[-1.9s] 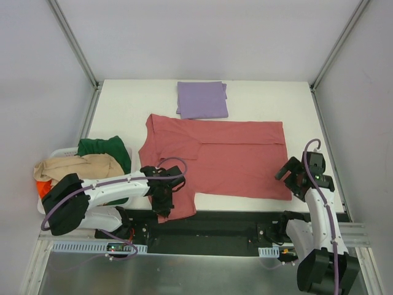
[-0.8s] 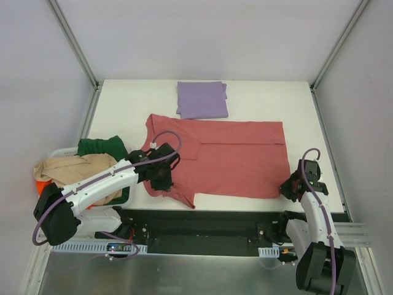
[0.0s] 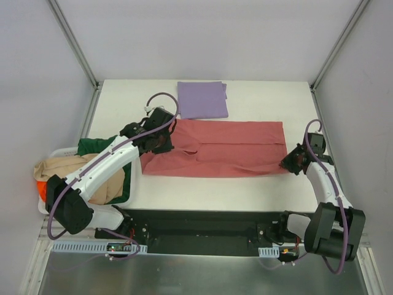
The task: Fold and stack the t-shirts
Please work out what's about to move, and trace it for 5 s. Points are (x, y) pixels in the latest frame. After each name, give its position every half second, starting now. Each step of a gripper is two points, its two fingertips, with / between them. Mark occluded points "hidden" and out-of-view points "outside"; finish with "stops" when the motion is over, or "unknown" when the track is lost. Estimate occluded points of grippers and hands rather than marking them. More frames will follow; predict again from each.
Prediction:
red t-shirt: (212, 148) (213, 145) (214, 144) (214, 144) (213, 143) (212, 144) (206, 149) (198, 155) (194, 153) (195, 154) (190, 157)
robot's left gripper: (168, 149)/(168, 149) (168, 133)/(168, 133) (171, 124)/(171, 124) (171, 120)/(172, 120) (158, 114)/(179, 111) (170, 140)/(188, 136) (160, 138)/(178, 131) (159, 118)/(174, 110) (147, 118)/(165, 110) (159, 132)/(177, 125) (155, 135)/(172, 128)
robot's right gripper: (281, 164)/(281, 164) (281, 152)/(281, 152) (281, 153)/(281, 153) (280, 150)/(281, 151) (278, 131)/(294, 143) (250, 142)/(267, 147) (234, 163)/(251, 166) (204, 187)/(220, 187) (206, 176)/(222, 176) (214, 179)/(232, 180) (207, 189)/(225, 189)

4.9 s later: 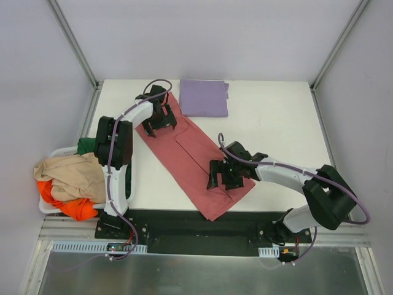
red t-shirt: (190, 157) (189, 156) (189, 155) (188, 155) (187, 155) (187, 154) (186, 153) (186, 152) (184, 152) (183, 152) (181, 150)
robot's left gripper: (155, 136)/(172, 128) (170, 130)/(191, 128) (208, 184)/(226, 198) (212, 189)/(229, 203) (216, 192)/(230, 204) (218, 205)/(227, 215) (218, 201)/(221, 204) (212, 204)/(212, 204) (222, 219)/(222, 219) (210, 199)/(210, 200) (186, 172)/(187, 172)
robot's right gripper: (208, 188)/(225, 189) (221, 169)/(239, 172) (240, 181)/(257, 188) (244, 183)/(245, 183) (242, 179)/(242, 179) (243, 173)/(243, 173) (243, 172)/(243, 172) (245, 174)/(245, 174) (251, 185)/(251, 185) (242, 175)/(242, 175) (219, 144)/(219, 144)

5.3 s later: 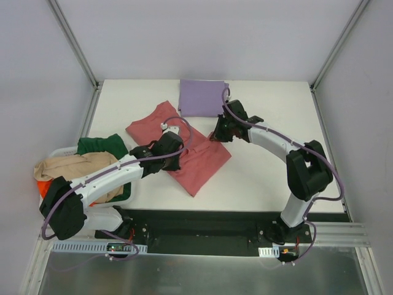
red t-shirt: (179, 147) (179, 146) (179, 146) (179, 146) (179, 146) (178, 146) (186, 152) (211, 169) (226, 181) (217, 178) (211, 175)
robot's left gripper: (177, 164)/(178, 164) (172, 159)/(172, 159) (159, 155)/(177, 156) (180, 160)/(200, 166) (192, 184)/(200, 188) (194, 185)/(195, 185) (201, 190)/(201, 190) (254, 198)/(254, 198) (251, 203)/(251, 204) (219, 185)/(219, 185) (198, 178)/(198, 178)
robot's right gripper: (212, 139)/(212, 139) (208, 137)/(208, 137) (199, 130)/(209, 133) (217, 143)/(234, 148) (218, 152)/(233, 159) (216, 150)/(226, 156) (226, 156)/(226, 156) (267, 162)/(267, 162) (271, 161)/(271, 161) (247, 149)/(247, 149) (225, 142)/(225, 142)

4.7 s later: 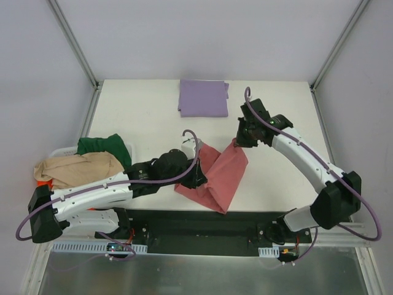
red t-shirt: (214, 176) (210, 175) (208, 174) (206, 173) (205, 174) (204, 176) (200, 179) (201, 179) (201, 178) (201, 176) (205, 141)
robot's left gripper: (207, 179)/(207, 179) (192, 176)/(192, 176) (188, 180)/(188, 180) (162, 189)/(182, 184) (183, 181)/(203, 177) (178, 180)/(197, 175) (184, 152)/(204, 151) (160, 180)/(179, 177) (173, 178)/(173, 178) (176, 173)/(176, 173) (188, 133)/(189, 133)
robot's right gripper: (237, 145)/(237, 145) (220, 141)/(220, 141) (214, 141)/(214, 141) (188, 134)/(206, 136) (207, 144)/(223, 147) (215, 163)/(231, 168) (216, 178)/(234, 182) (219, 172)/(238, 172) (217, 175)/(234, 175) (219, 174)/(219, 174) (224, 143)/(224, 143)

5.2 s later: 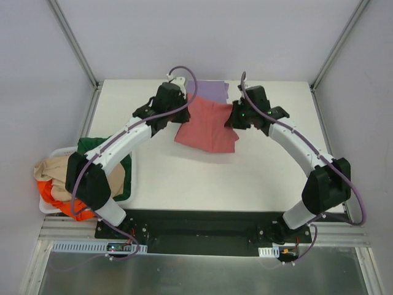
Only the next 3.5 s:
red t-shirt: (208, 124) (208, 95) (207, 90) (206, 91) (204, 91) (203, 93) stops
robot's left gripper: (189, 115)/(189, 115) (188, 84)/(188, 84) (186, 86)/(187, 86) (185, 87)/(186, 87) (183, 84)/(183, 84) (180, 90)/(181, 90) (179, 91)/(183, 90) (167, 83)/(185, 81)
robot's right gripper: (227, 126)/(227, 126) (228, 93)/(228, 93) (225, 89)/(225, 89) (224, 89)/(224, 89) (223, 89)/(223, 89) (221, 93)/(221, 93) (220, 93)/(226, 95) (228, 82)/(244, 88)

